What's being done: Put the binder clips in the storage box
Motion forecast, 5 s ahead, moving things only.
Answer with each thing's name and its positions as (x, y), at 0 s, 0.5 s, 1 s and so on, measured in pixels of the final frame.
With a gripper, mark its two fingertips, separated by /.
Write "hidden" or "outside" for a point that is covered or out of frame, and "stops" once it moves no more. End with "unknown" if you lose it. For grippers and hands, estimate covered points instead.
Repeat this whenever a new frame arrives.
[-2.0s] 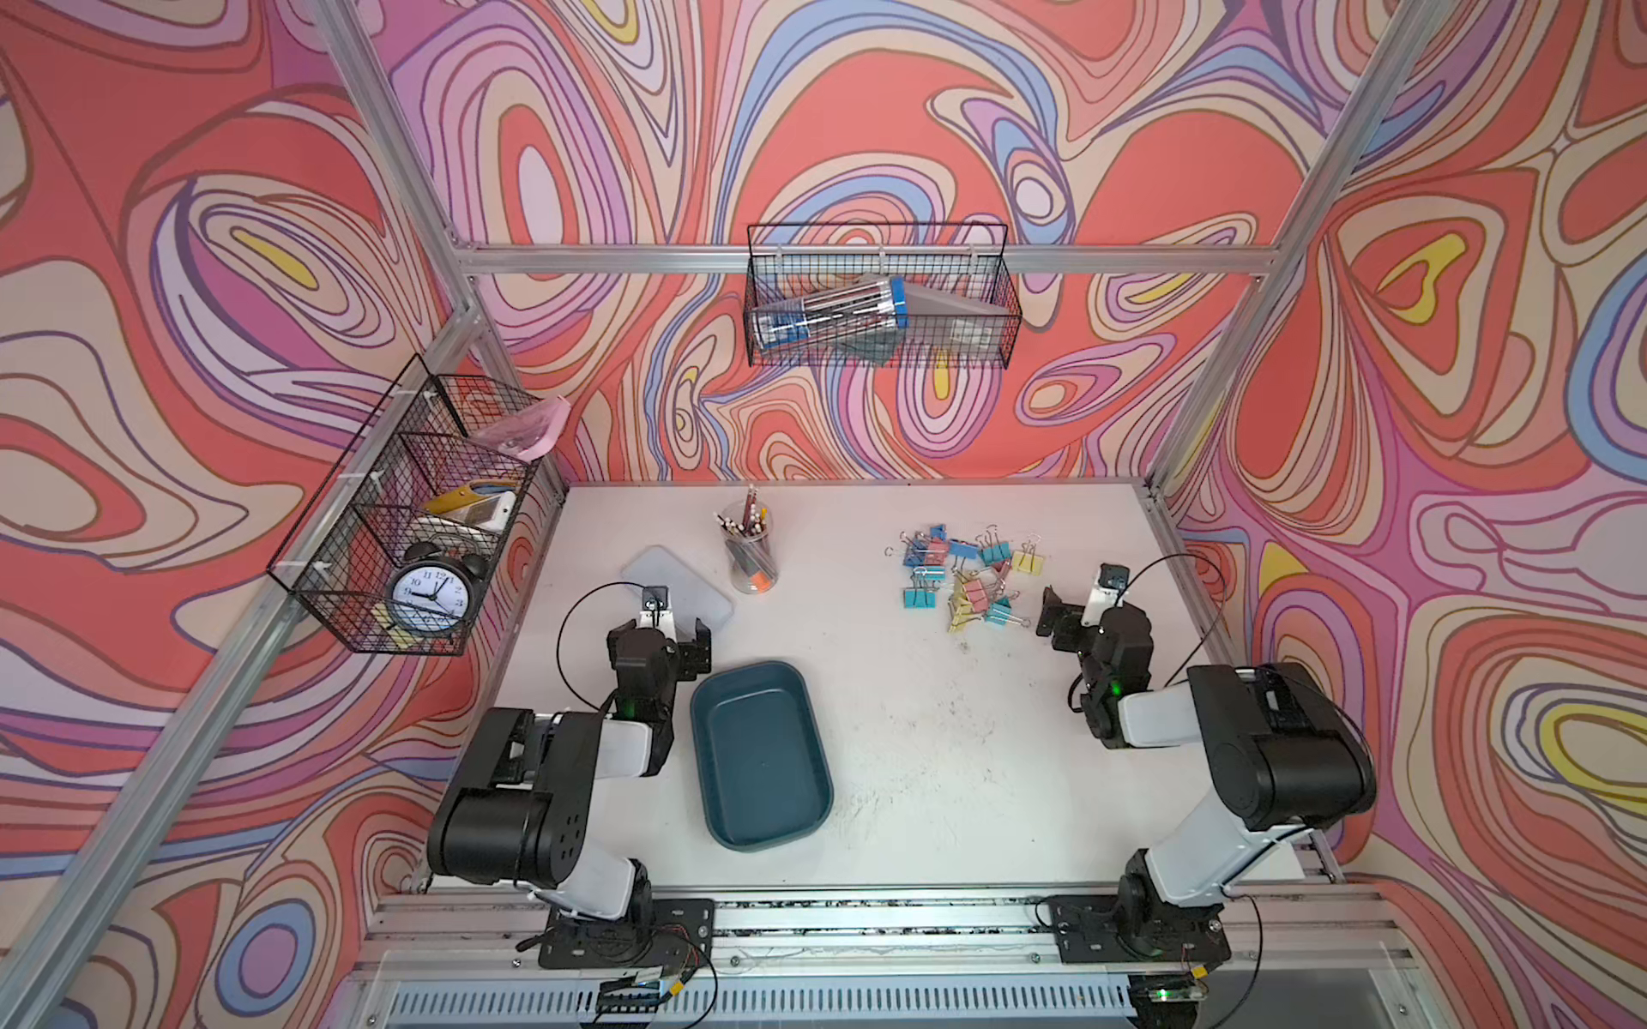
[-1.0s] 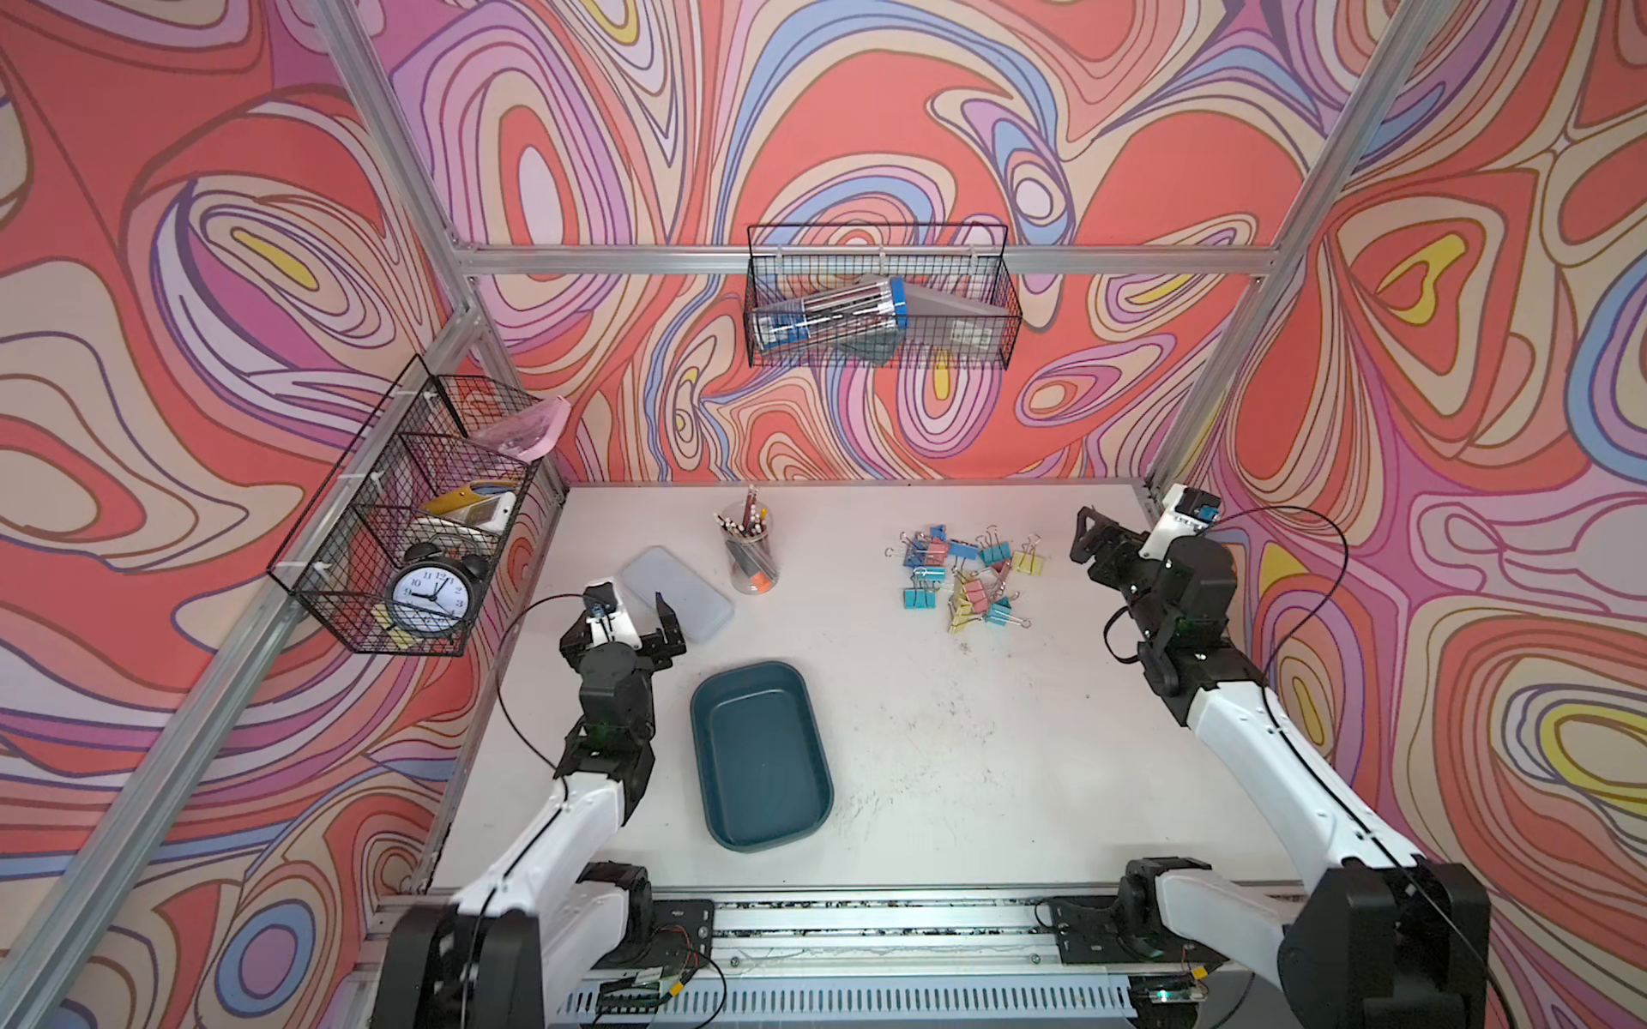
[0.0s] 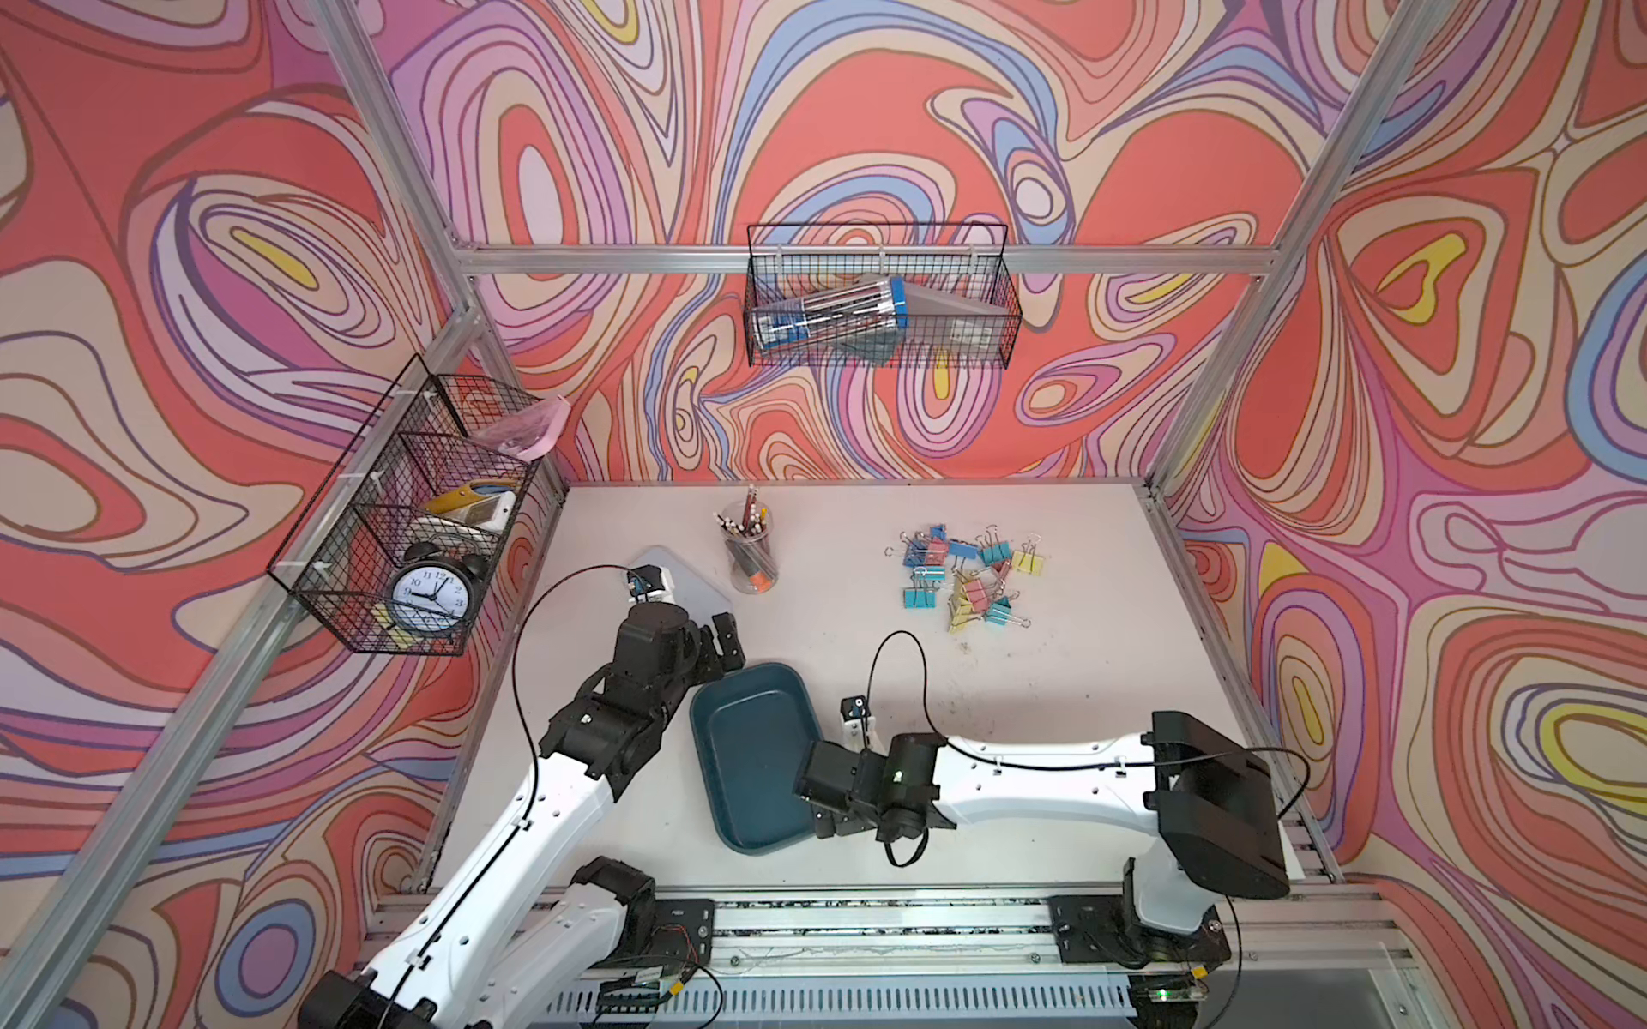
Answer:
dark teal storage box: (762, 756) (847, 767) (862, 769) (882, 762) stops
robot's left gripper: (670, 638)/(733, 618) (678, 640)/(740, 621) (685, 648)/(745, 629) (698, 649)/(758, 636) (718, 659)/(775, 659) (735, 652)/(789, 659) stops
robot's right gripper: (825, 802)/(893, 787) (923, 743)/(992, 745) (945, 760)/(959, 762) (972, 741)/(977, 741) (936, 636)/(969, 635) (911, 567)/(935, 564) (904, 576)/(927, 572) (899, 581)/(918, 578) (906, 582)/(909, 582) stops

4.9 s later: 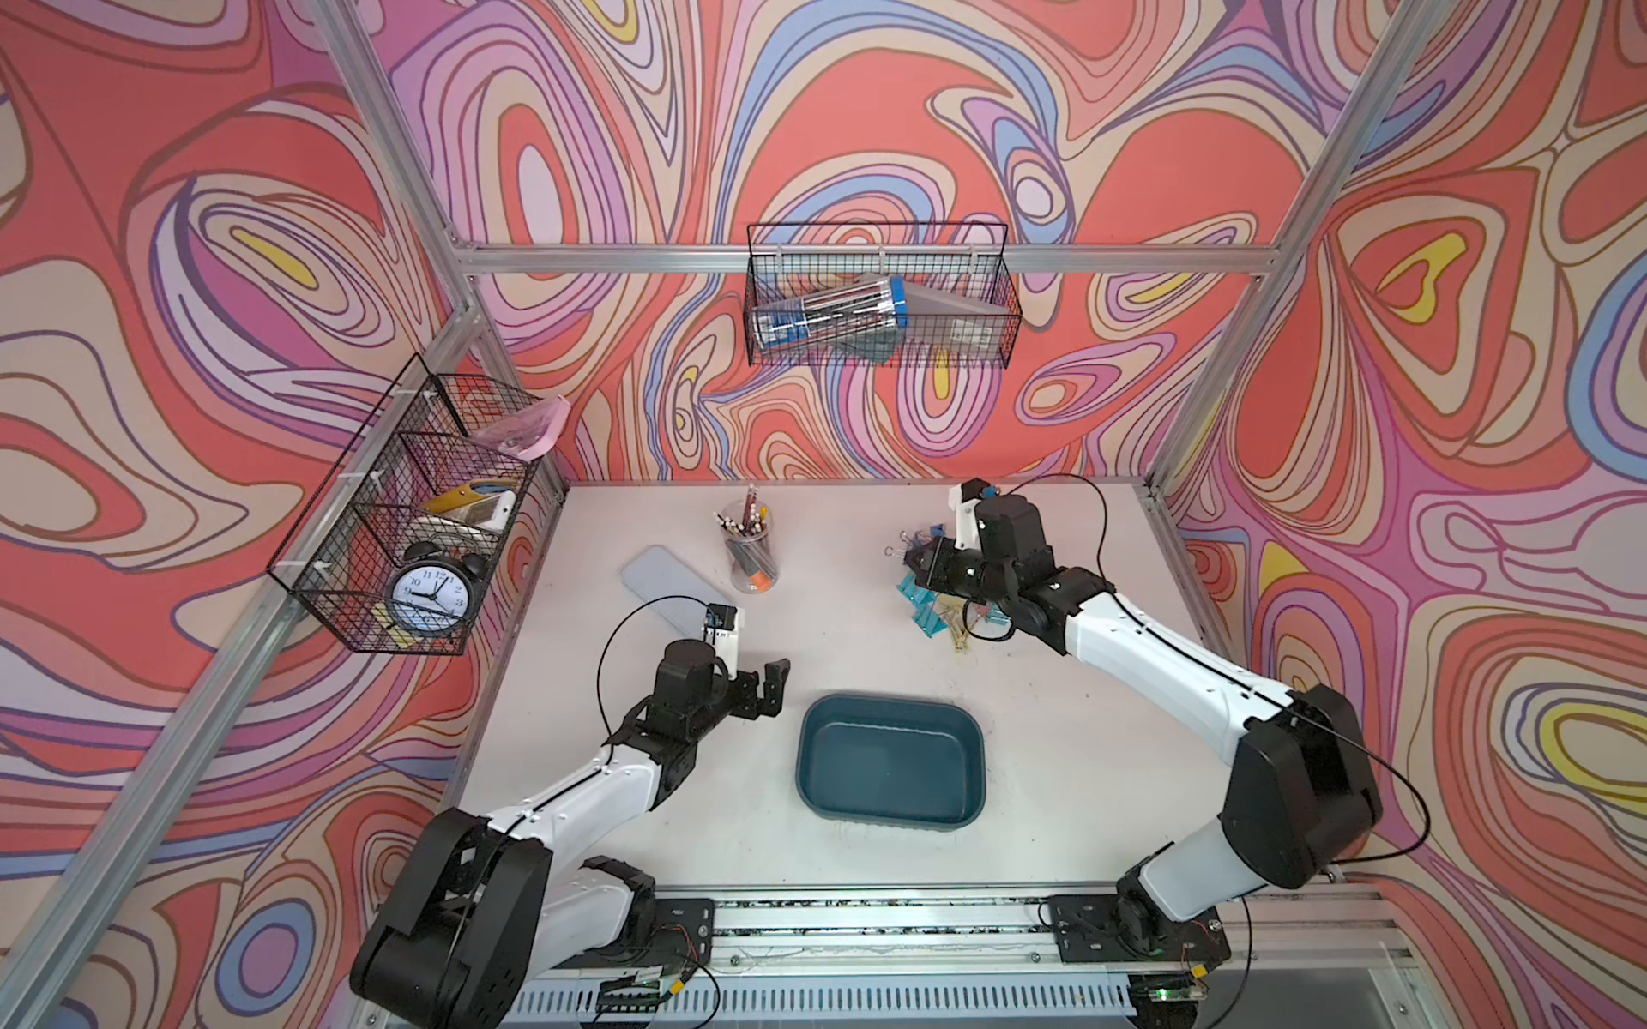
large teal binder clip: (929, 617) (888, 633) (880, 641) (871, 661) (867, 669) (867, 669) (867, 669) (867, 669) (867, 669) (869, 667) (888, 638)
large teal binder clip: (914, 589) hidden hidden (895, 607) (883, 615) hidden hidden (836, 746) stops
robot's left gripper: (736, 654)/(790, 663) (737, 656)/(791, 664) (737, 657)/(791, 665) (736, 657)/(790, 665) (736, 655)/(790, 663) (729, 655)/(783, 655) (757, 659)/(797, 644) (822, 650)/(847, 639) (848, 663)/(864, 656) (869, 652)/(870, 651) (891, 620)/(892, 620)
robot's right gripper: (908, 558)/(910, 559) (884, 609)/(885, 610) (875, 614)/(877, 615) (887, 582)/(888, 583) (848, 622)/(850, 623) (841, 719)/(843, 720) (831, 711)/(849, 719) (879, 637)/(930, 659) (922, 657)/(975, 676) (925, 660)/(979, 679) (953, 650)/(1013, 674)

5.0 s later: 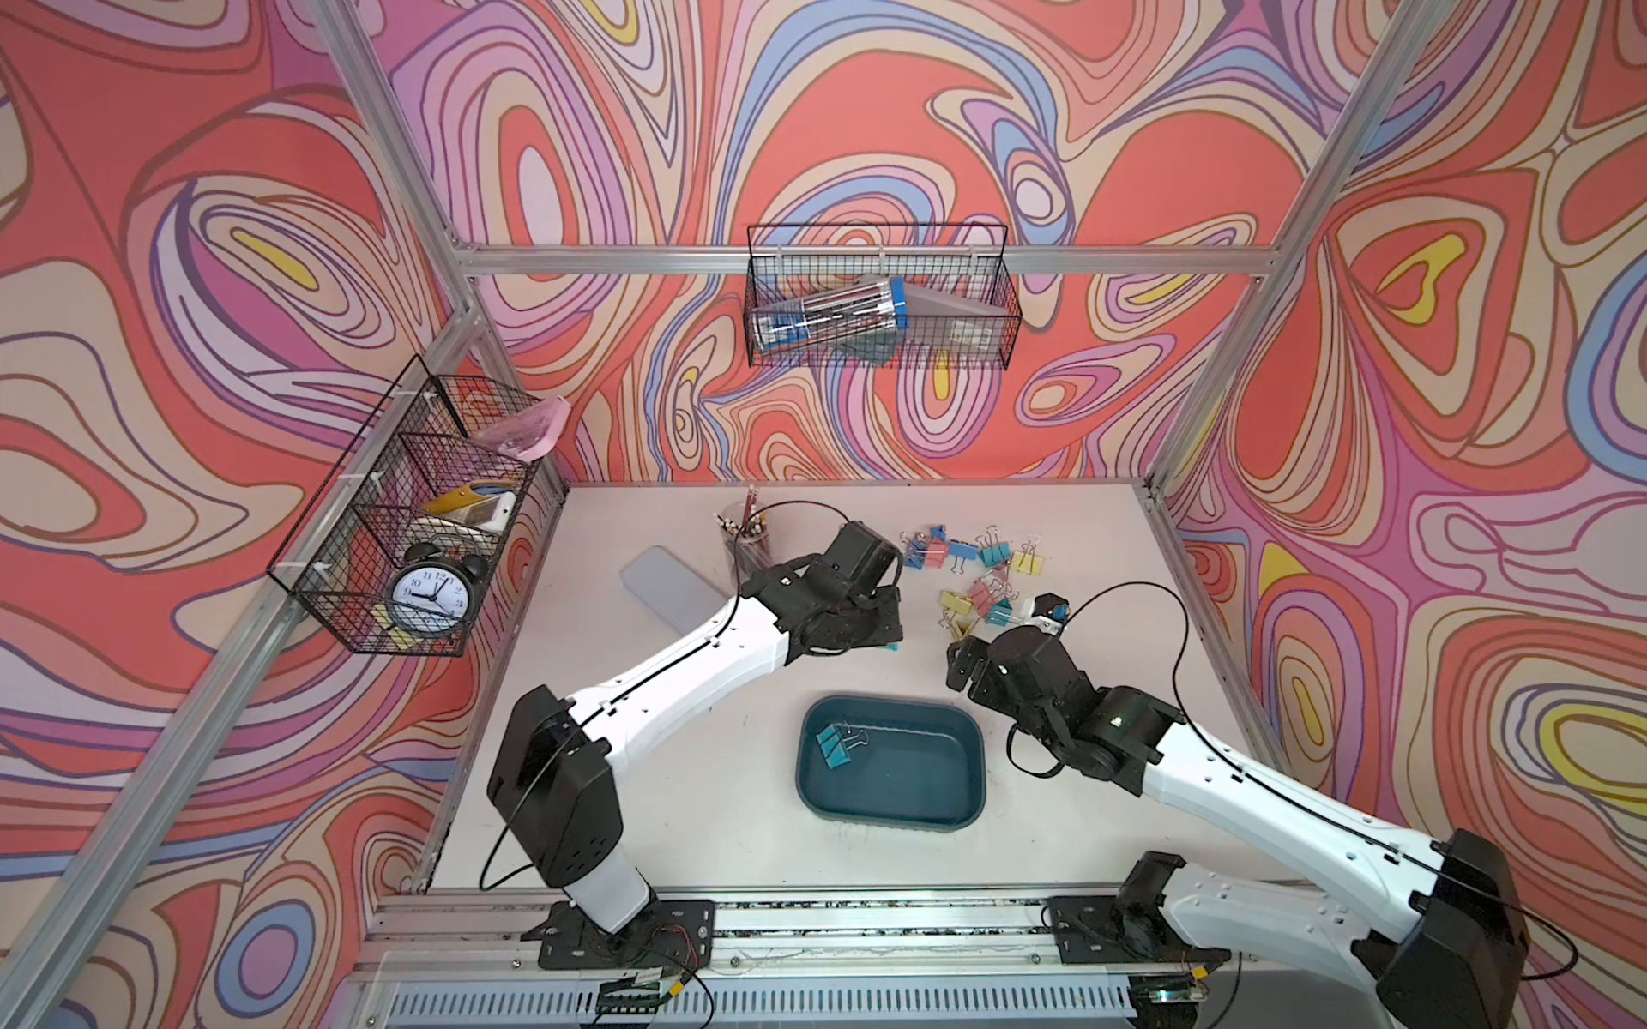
large teal binder clip: (888, 638) hidden hidden hidden hidden (852, 759) (852, 759) (852, 759) (852, 759) hidden hidden
large teal binder clip: (836, 746) (836, 746) hidden hidden (834, 785) (834, 785) (834, 785) (834, 785) (834, 785) hidden hidden
large yellow binder clip: (960, 620) (960, 620) (960, 620) (960, 620) hidden hidden hidden (952, 610) (877, 702) hidden hidden
robot's left gripper: (891, 620)/(892, 620) (846, 728)/(847, 728) (843, 766)/(845, 766) (846, 770)/(848, 771) (839, 703)/(879, 713) (771, 699)/(843, 706) (783, 699)/(854, 705) (781, 693)/(853, 698) (744, 697)/(806, 679) (737, 711)/(791, 684) (739, 713)/(794, 686)
robot's right gripper: (953, 650)/(1013, 674) (973, 647)/(1032, 675) (960, 656)/(1019, 682) (951, 659)/(1009, 684) (940, 615)/(1001, 630) (942, 629)/(983, 634) (957, 642)/(970, 642) (968, 617)/(974, 618) (878, 727)/(883, 728) (834, 767)/(840, 768) (825, 752)/(845, 756)

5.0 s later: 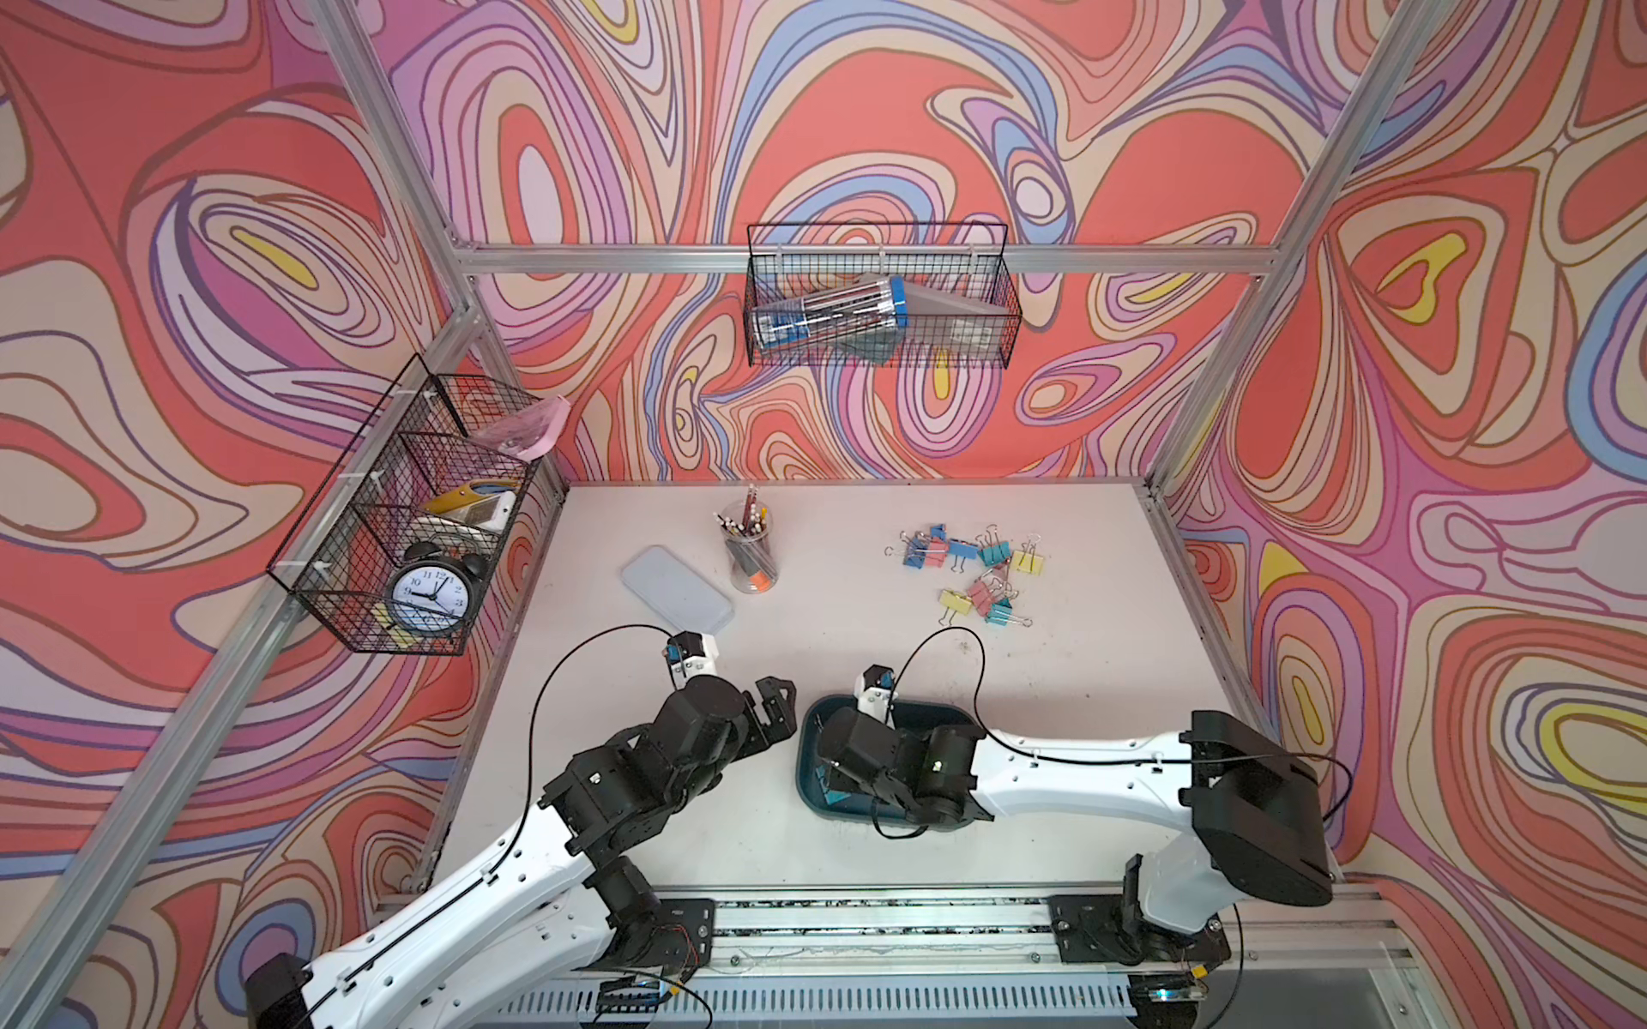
large yellow binder clip: (955, 602) hidden (955, 602) hidden hidden hidden (916, 695) (891, 751) (884, 744) (889, 754) (895, 759)
robot's left gripper: (739, 713)/(794, 686) (743, 715)/(798, 689) (773, 710)/(829, 692) (781, 707)/(837, 692) (797, 697)/(849, 684) (790, 691)/(842, 680) (776, 693)/(827, 682) stops
robot's right gripper: (825, 752)/(845, 756) (900, 627)/(928, 631) (937, 583)/(961, 579) (939, 602)/(957, 591) (950, 593)/(952, 592) (944, 576)/(946, 575) (946, 715)/(947, 716) (906, 752)/(907, 753) (896, 742)/(898, 742) (897, 740)/(916, 743) (923, 600)/(953, 605)

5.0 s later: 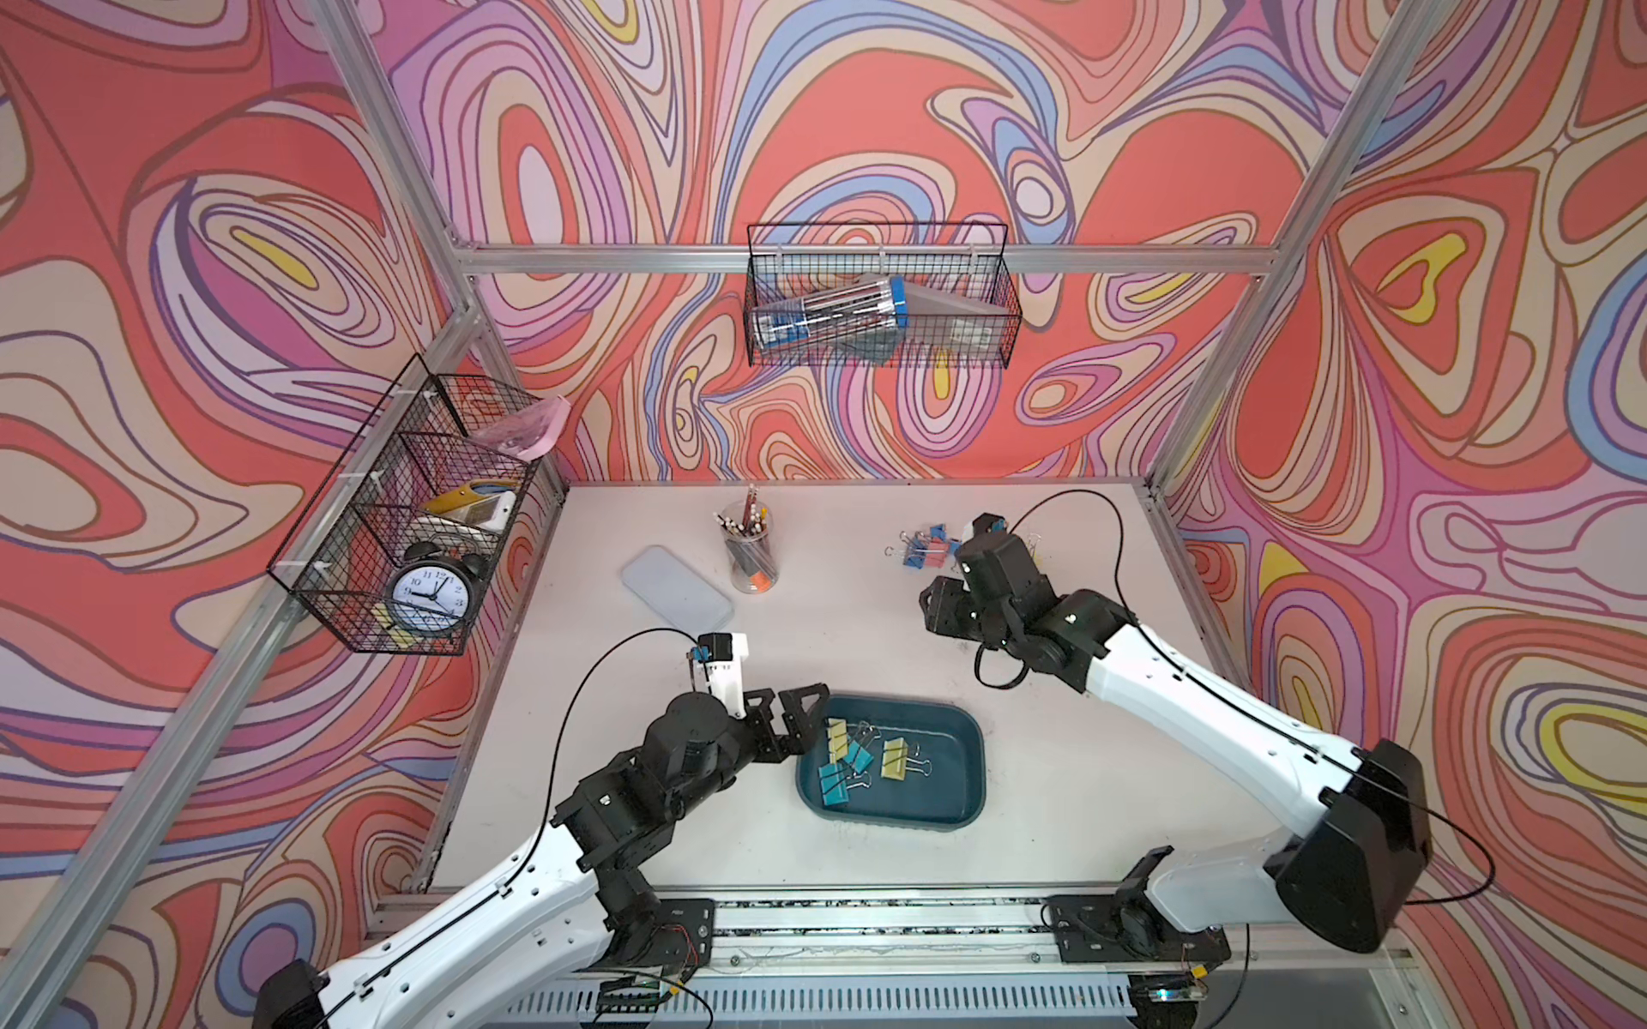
small teal binder clip: hidden (998, 612) (998, 612) (998, 615) hidden hidden hidden hidden (865, 736) stops
robot's right gripper: (923, 600)/(953, 605) (983, 573)/(1030, 585) (974, 599)/(1014, 606) (988, 607)/(1007, 610) (994, 592)/(1014, 598) (890, 715)/(913, 712) (870, 733)/(893, 726) (864, 745)/(893, 734) (850, 706)/(901, 690) (972, 556)/(1014, 569) (985, 571)/(1011, 583)

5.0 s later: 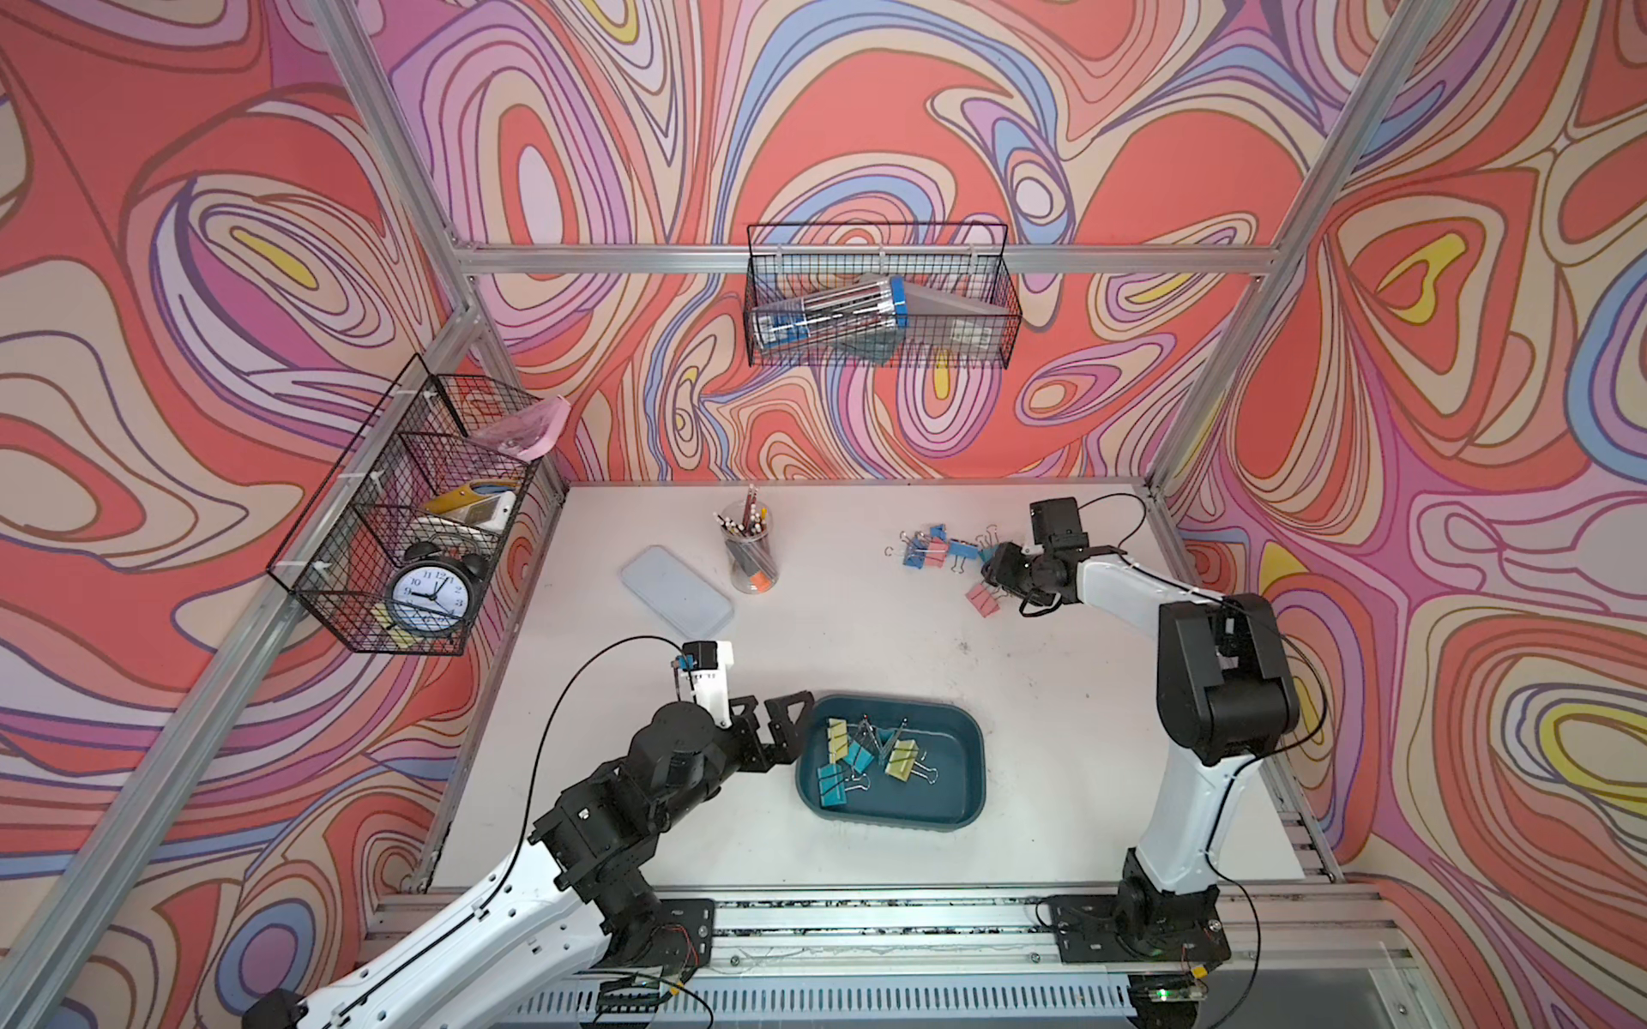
large pink binder clip: (980, 597) (980, 597) (985, 591) (918, 702) (878, 778) (868, 793) stops
robot's left gripper: (760, 702)/(812, 696) (757, 704)/(808, 698) (759, 702)/(811, 697) (772, 695)/(824, 690) (774, 693)/(825, 689) (778, 697)/(831, 694) (848, 615)/(893, 616) (897, 572)/(915, 570) (909, 558)/(935, 555) (920, 546)/(937, 546) (895, 538)/(929, 540)
robot's right gripper: (985, 571)/(1011, 583) (989, 579)/(991, 580) (1004, 564)/(1005, 565) (939, 674)/(940, 675) (882, 764)/(884, 764) (883, 751)/(898, 753) (963, 603)/(980, 609) (976, 613)/(1009, 625) stops

